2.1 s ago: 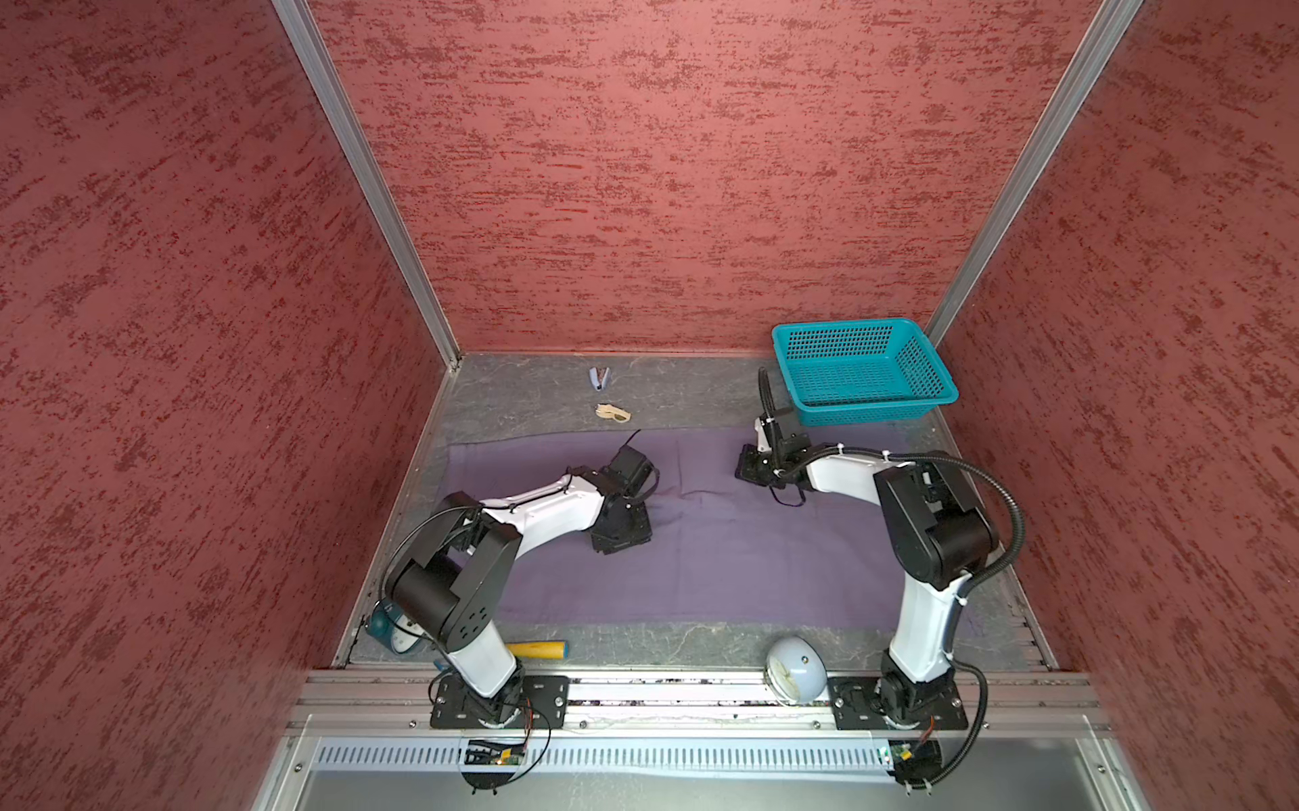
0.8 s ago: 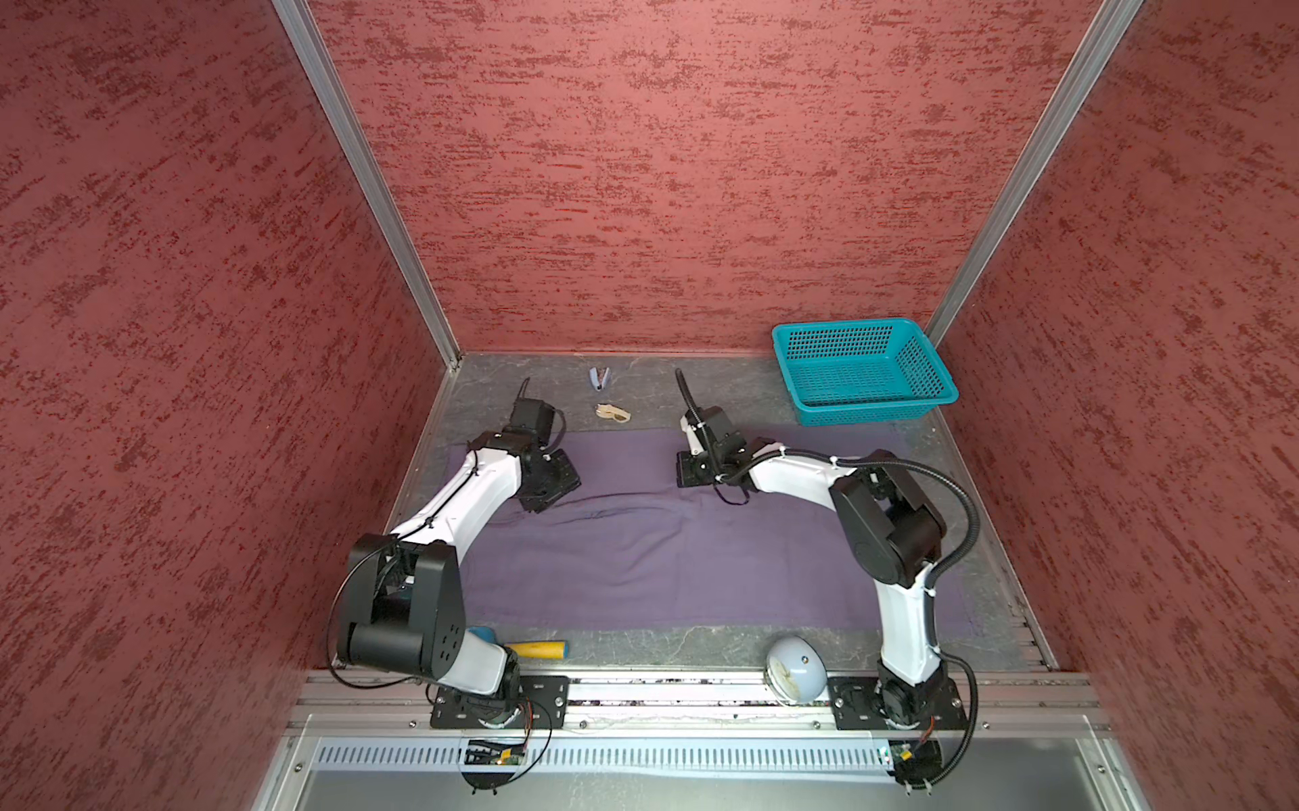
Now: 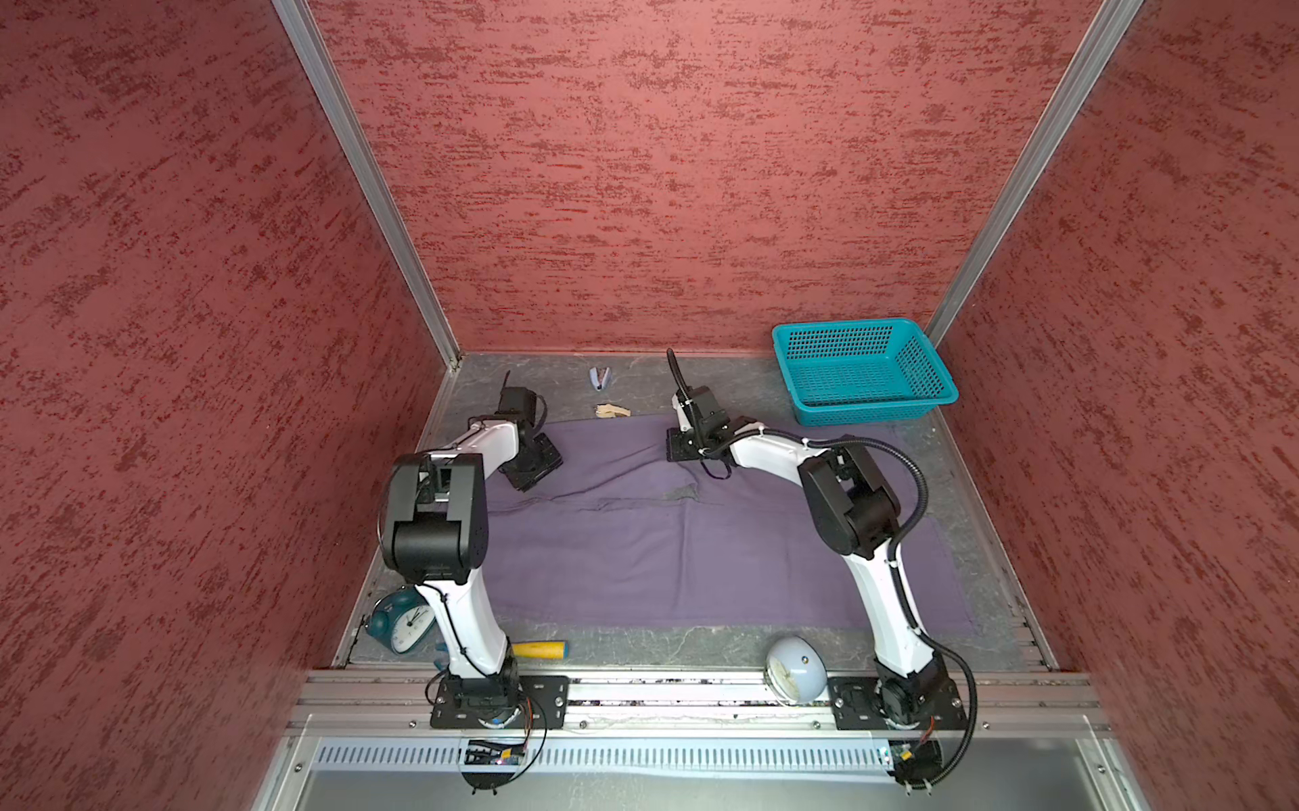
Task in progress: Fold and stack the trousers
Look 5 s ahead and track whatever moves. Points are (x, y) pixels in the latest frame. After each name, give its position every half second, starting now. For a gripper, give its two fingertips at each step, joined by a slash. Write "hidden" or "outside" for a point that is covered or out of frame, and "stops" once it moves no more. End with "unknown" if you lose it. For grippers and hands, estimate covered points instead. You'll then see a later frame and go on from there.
purple trousers: (696, 525) (696, 525) (696, 525) (696, 525) (696, 525) (696, 525) (696, 525) (696, 525) (696, 525) (692, 509) (692, 489)
robot's left gripper: (536, 481)/(554, 467) (522, 468)/(542, 454) (503, 482)/(529, 463) (521, 512)/(545, 492) (525, 517)/(549, 496) (525, 522)/(547, 502) (467, 578)/(504, 533) (464, 617)/(489, 569) (465, 605)/(486, 561) (457, 563)/(457, 561) (425, 515)/(426, 512)
robot's right gripper: (675, 444)/(675, 444) (700, 463)/(700, 463) (841, 489)/(844, 490) (946, 519)/(971, 565) (950, 583)/(967, 639) (958, 608)/(958, 608) (957, 583)/(957, 584) (941, 575)/(941, 575) (941, 572)/(941, 573) (970, 555)/(970, 555) (990, 501)/(989, 502)

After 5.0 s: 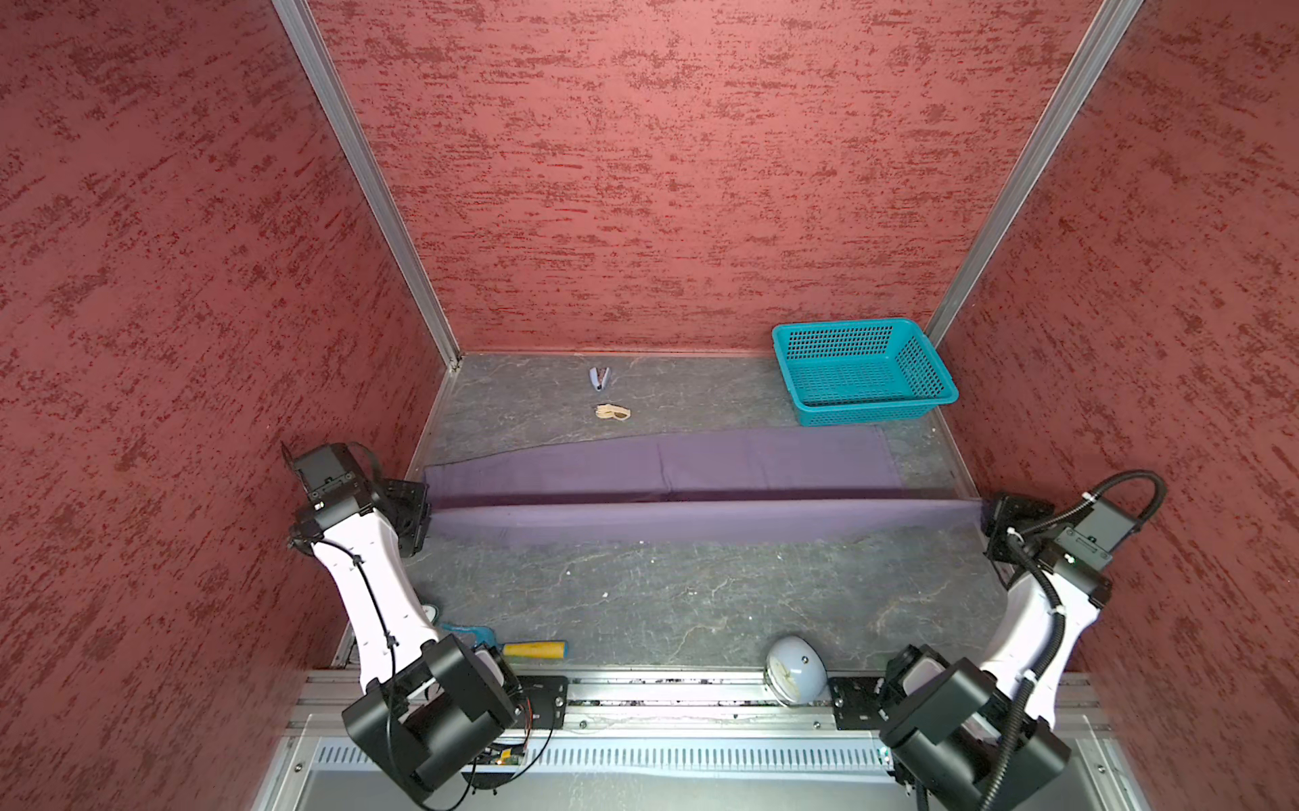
robot's left gripper: (425, 516)/(426, 512) (408, 469)/(409, 466) (415, 481)/(416, 478) (435, 486)/(436, 483) (433, 484)/(434, 481) (441, 489)/(442, 486) (453, 476)/(454, 473) (465, 469)/(466, 467) (440, 439)/(451, 424) (507, 435)/(509, 434) (538, 479)/(539, 479)
robot's right gripper: (990, 501)/(989, 502) (1013, 436)/(1013, 436) (989, 458)/(989, 459) (972, 471)/(972, 471) (992, 470)/(992, 470) (971, 478)/(971, 479) (939, 448)/(940, 448) (909, 439)/(909, 439) (918, 424)/(924, 446) (924, 438)/(924, 438) (888, 454)/(888, 454)

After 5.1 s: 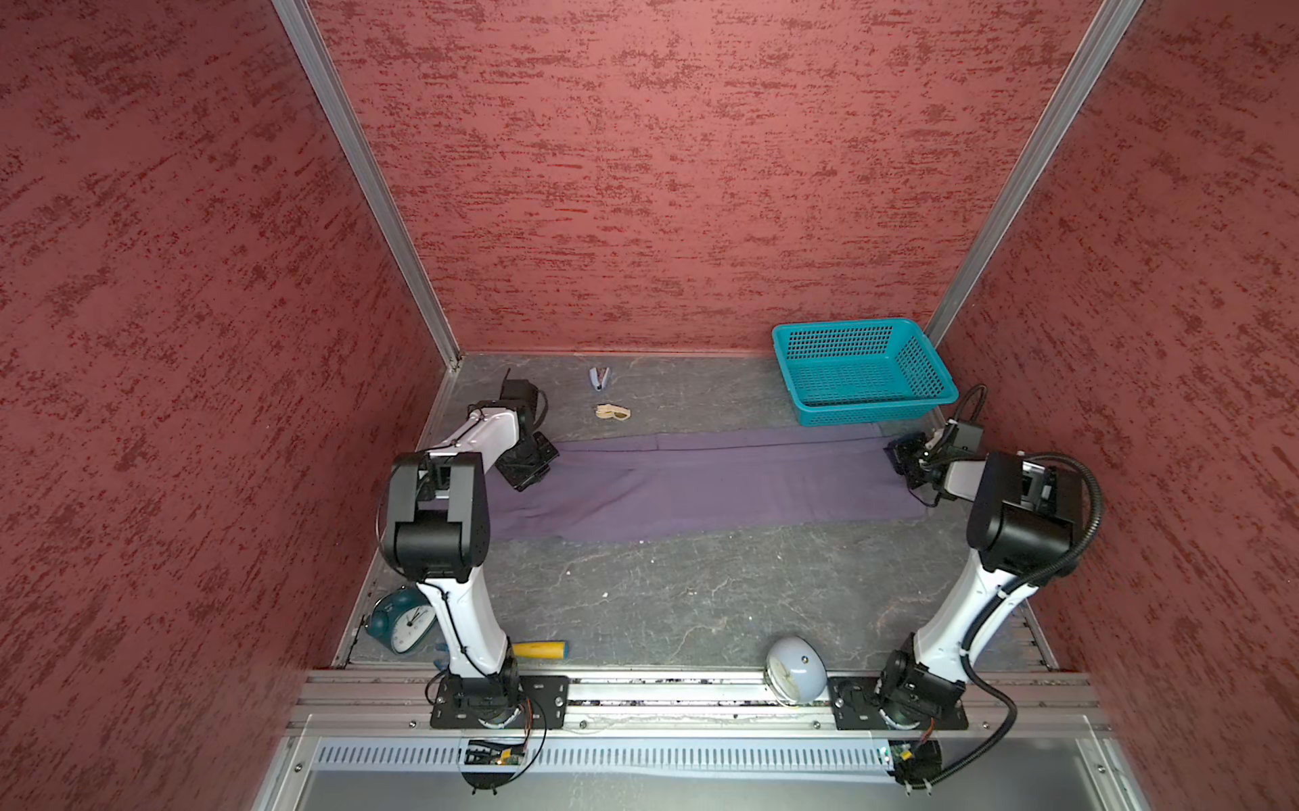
robot's left gripper: (540, 478)/(540, 478) (542, 424)/(543, 423) (535, 449)/(541, 444) (500, 515)/(518, 497) (479, 546)/(498, 522) (518, 501)/(540, 483) (683, 460)/(708, 455) (732, 474)/(756, 472) (729, 490)/(752, 487) (725, 487)/(748, 483) (707, 483)/(730, 476)
robot's right gripper: (889, 448)/(889, 448) (888, 423)/(888, 423) (889, 444)/(890, 446) (867, 465)/(877, 473) (876, 494)/(881, 501) (907, 490)/(928, 517) (939, 510)/(968, 554) (935, 509)/(954, 538) (929, 495)/(929, 496) (939, 465)/(940, 467) (891, 431)/(892, 432)

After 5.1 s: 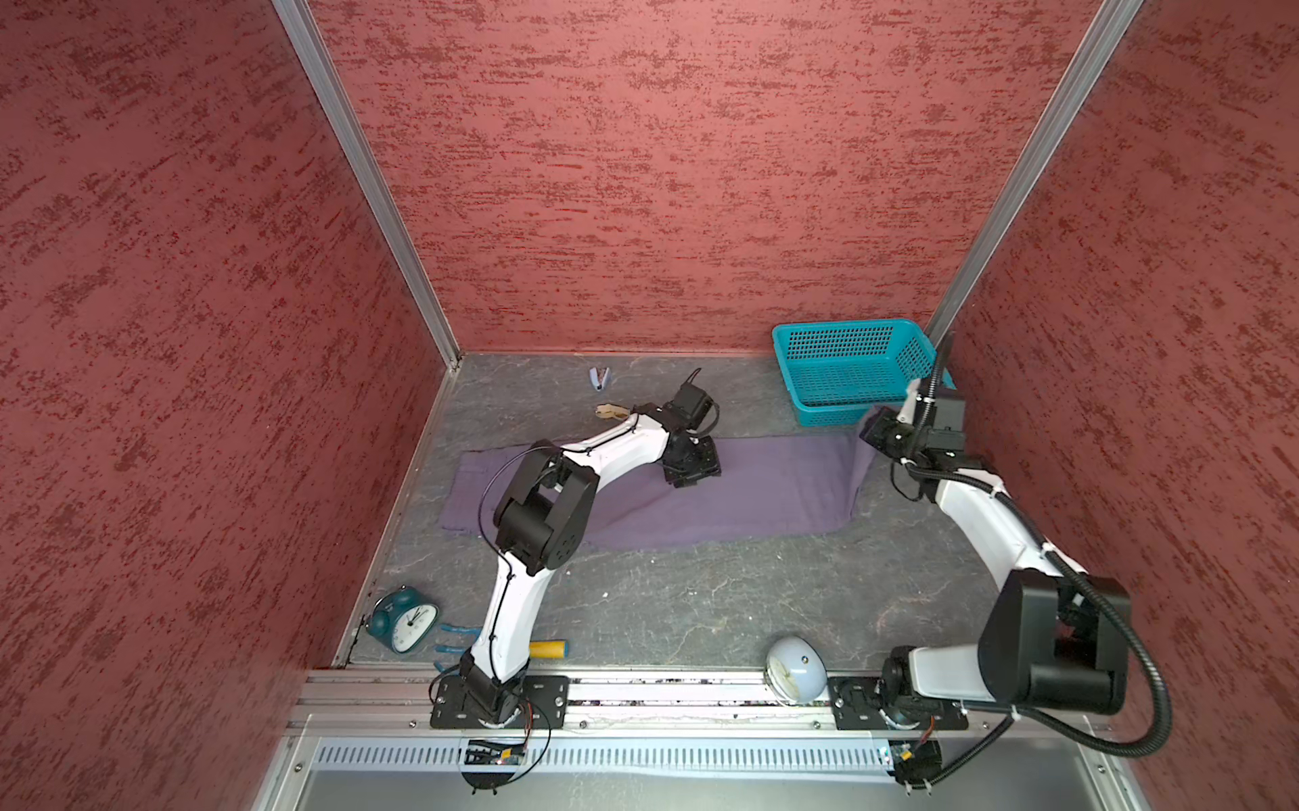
purple trousers: (658, 489) (638, 489) (629, 489) stops
robot's left gripper: (697, 481)/(719, 473) (634, 496)/(654, 484) (630, 504)/(650, 492) (627, 503)/(652, 487) (624, 474)/(658, 462) (690, 463)/(731, 469) (685, 460)/(726, 470) (671, 451)/(690, 453) (571, 404)/(607, 395) (609, 507)/(643, 499) (641, 502)/(661, 496)
robot's right gripper: (868, 422)/(870, 423) (753, 436)/(755, 436) (690, 455)/(691, 455) (661, 485)/(682, 481) (689, 447)/(719, 440) (788, 459)/(790, 460) (766, 480)/(766, 480) (763, 500)/(763, 500) (764, 500)/(764, 500) (781, 471)/(781, 471) (785, 476)/(786, 476)

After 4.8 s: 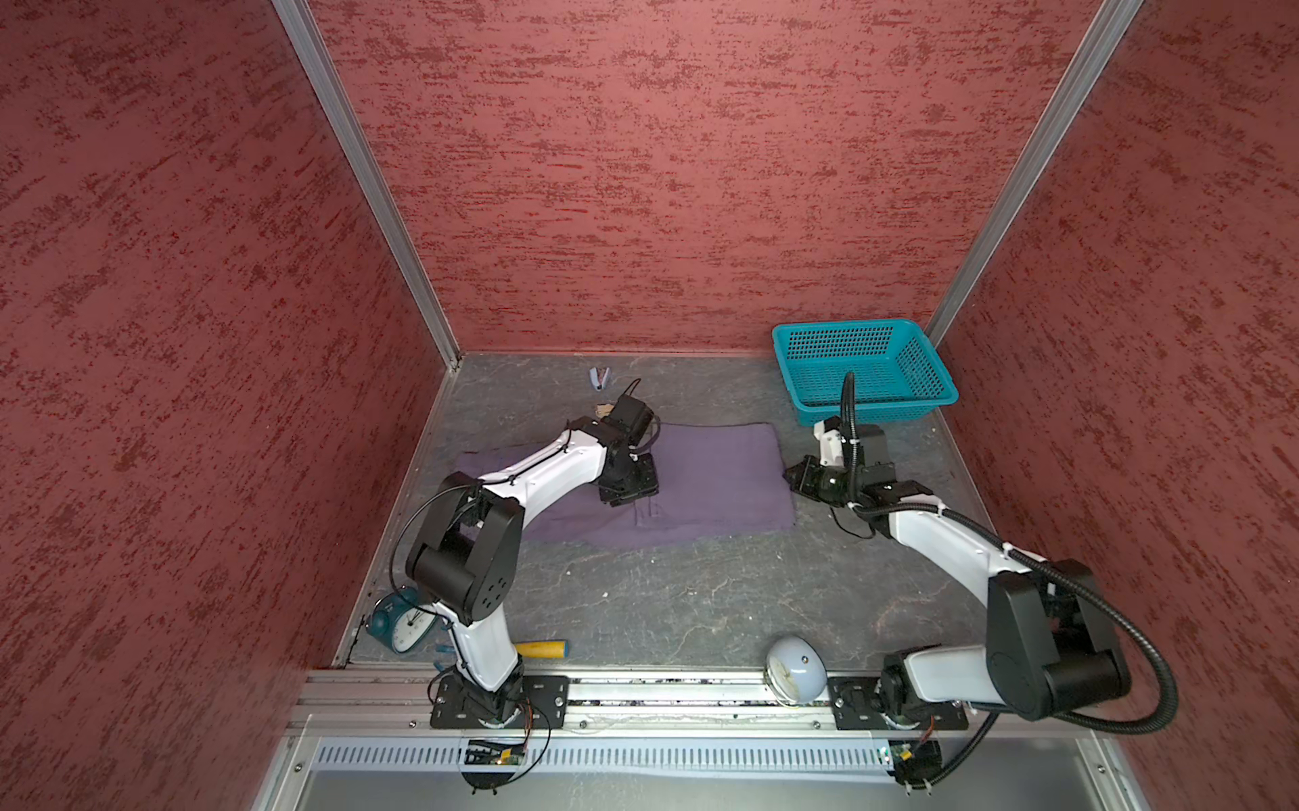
robot's left gripper: (634, 499)/(655, 493) (650, 505)/(659, 502) (655, 477)/(656, 477) (621, 519)/(629, 515) (616, 480)/(640, 468) (631, 451)/(655, 441) (633, 444)/(634, 443) (579, 458)/(609, 439) (631, 511)/(656, 503) (646, 518)/(647, 518) (643, 524)/(650, 522)
robot's right gripper: (784, 473)/(784, 473) (784, 481)/(786, 481) (783, 484)/(785, 485) (781, 485)/(784, 486) (771, 486)/(786, 494) (761, 499)/(773, 505) (771, 506)/(773, 506) (767, 502)/(783, 510) (764, 495)/(784, 504) stops

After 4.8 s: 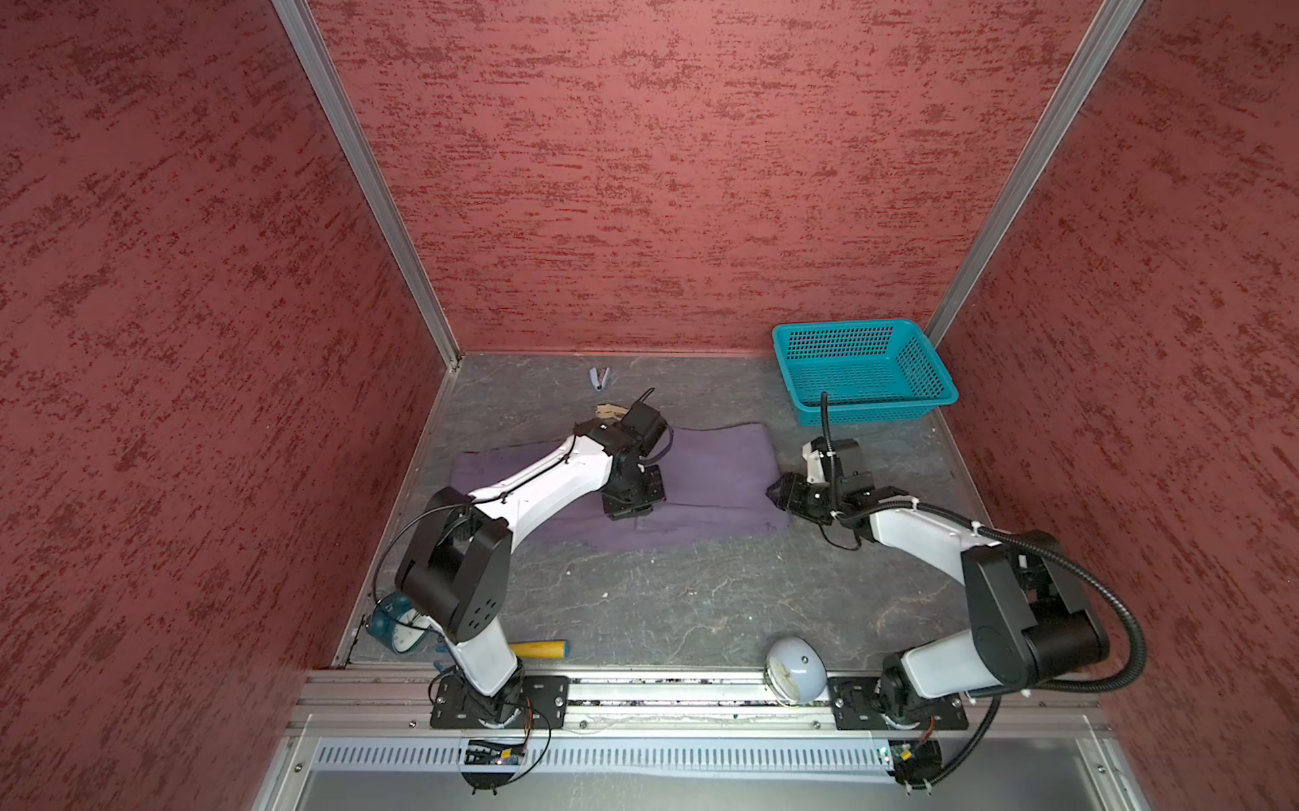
purple trousers: (619, 487) (619, 487) (619, 487) (619, 487) (619, 487) (619, 487) (619, 487) (639, 487) (654, 489) (668, 493) (672, 495)
robot's left gripper: (648, 513)/(649, 512) (632, 528)/(661, 520) (644, 511)/(645, 511) (641, 500)/(642, 500) (636, 515)/(646, 514) (642, 506)/(643, 506) (627, 541)/(636, 538) (593, 509)/(617, 498) (525, 539)/(541, 525) (546, 545)/(556, 536) (560, 538)/(569, 530)
robot's right gripper: (768, 492)/(789, 501) (768, 492)/(789, 501) (769, 496)/(791, 505) (769, 496)/(790, 505) (769, 499)/(791, 508) (768, 503)/(790, 512) (764, 500)/(787, 511) (779, 507)/(780, 508) (871, 472)/(872, 473) (792, 438)/(794, 438) (681, 464)/(682, 464)

